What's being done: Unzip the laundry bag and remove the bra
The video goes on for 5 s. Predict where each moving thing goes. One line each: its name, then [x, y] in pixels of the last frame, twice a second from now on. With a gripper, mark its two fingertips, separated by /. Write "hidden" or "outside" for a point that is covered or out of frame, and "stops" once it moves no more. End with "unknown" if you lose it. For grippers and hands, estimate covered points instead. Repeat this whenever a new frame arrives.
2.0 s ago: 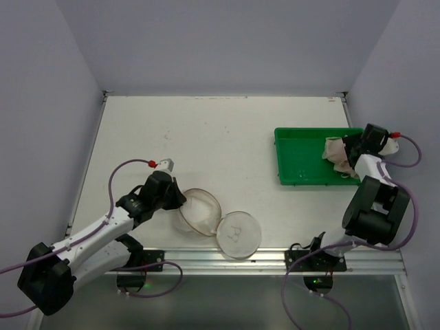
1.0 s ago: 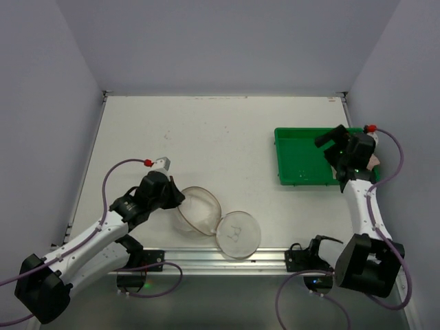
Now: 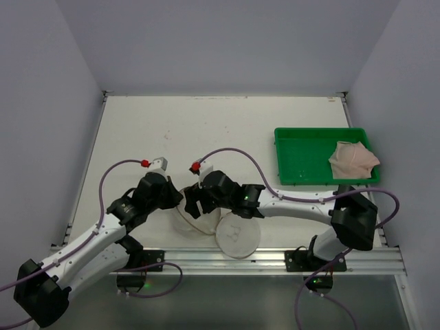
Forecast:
round mesh laundry bag: [218, 223] [218, 224] [218, 224] [218, 224] [218, 225] [220, 228] [213, 222] [214, 215] [213, 199] [217, 193] [221, 195]
white bra: [199, 212] [199, 215] [199, 215] [199, 215] [199, 215] [199, 216] [203, 207] [199, 191] [202, 174] [217, 148] [253, 126]
robot's left gripper: [182, 196]/[182, 196] [180, 199]/[180, 199] [180, 201]/[180, 201] [180, 201]/[180, 201] [177, 202]/[177, 202] [178, 204]/[178, 204] [182, 203]/[182, 203] [187, 202]/[187, 202] [188, 190]/[188, 190] [186, 198]/[186, 198] [185, 200]/[185, 200]
robot's right gripper: [186, 208]/[201, 198] [191, 218]/[210, 204] [185, 217]/[202, 202] [186, 221]/[203, 206] [187, 219]/[199, 208] [202, 213]/[202, 213] [212, 201]/[212, 200] [209, 183]/[209, 182] [204, 161]/[204, 161] [230, 137]/[230, 137] [278, 121]/[278, 121]

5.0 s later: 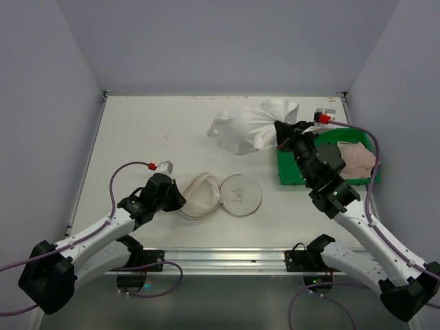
white bra: [252, 126] [332, 120] [335, 128] [307, 147] [303, 153] [308, 154] [309, 155] [309, 155] stops
robot's right gripper: [278, 121]/[278, 121] [338, 119]/[339, 119] [344, 124]/[345, 124] [316, 142]/[316, 143] [309, 150]/[315, 154] [313, 141]/[331, 152] [310, 136]/[327, 146] [291, 135]/[304, 144] [302, 143]/[315, 154] [259, 162]/[273, 165] [253, 203]/[266, 206]

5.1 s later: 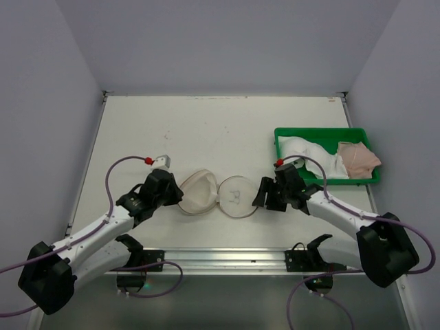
round mesh laundry bag: [219, 195] [219, 195] [216, 195] [221, 185] [213, 185] [203, 193] [198, 197] [197, 198] [203, 196] stops
robot's left gripper: [182, 193]/[182, 193] [182, 194]/[182, 194] [181, 195]/[181, 195] [184, 196]/[184, 196] [191, 195]/[191, 195] [191, 198]/[191, 198] [182, 199]/[185, 197] [169, 206]/[177, 203] [163, 195]/[179, 188] [151, 179]/[172, 170] [148, 180]/[171, 172]
robot's right gripper: [253, 204]/[266, 207] [250, 200]/[259, 202] [252, 199]/[253, 199] [259, 180]/[260, 180] [237, 174]/[238, 174] [198, 184]/[199, 184] [181, 192]/[181, 192] [177, 202]/[178, 202] [179, 204]/[185, 202] [181, 196]/[194, 191] [206, 173]/[222, 169]

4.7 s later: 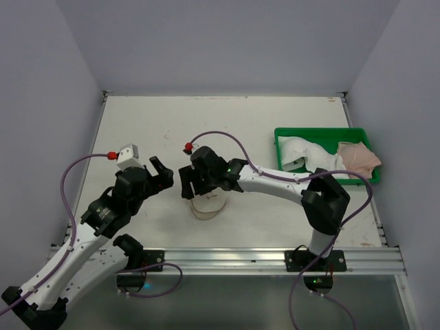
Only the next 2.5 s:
robot's left gripper: [149, 179]/[171, 171] [148, 178]/[172, 171] [127, 167]/[153, 159] [91, 177]/[117, 168] [98, 181]/[124, 172] [100, 180]/[126, 172]
robot's right gripper: [184, 194]/[198, 189] [243, 149]/[266, 150] [296, 148]/[323, 152] [324, 175]/[351, 176] [313, 178]/[339, 179] [313, 179]/[338, 179]

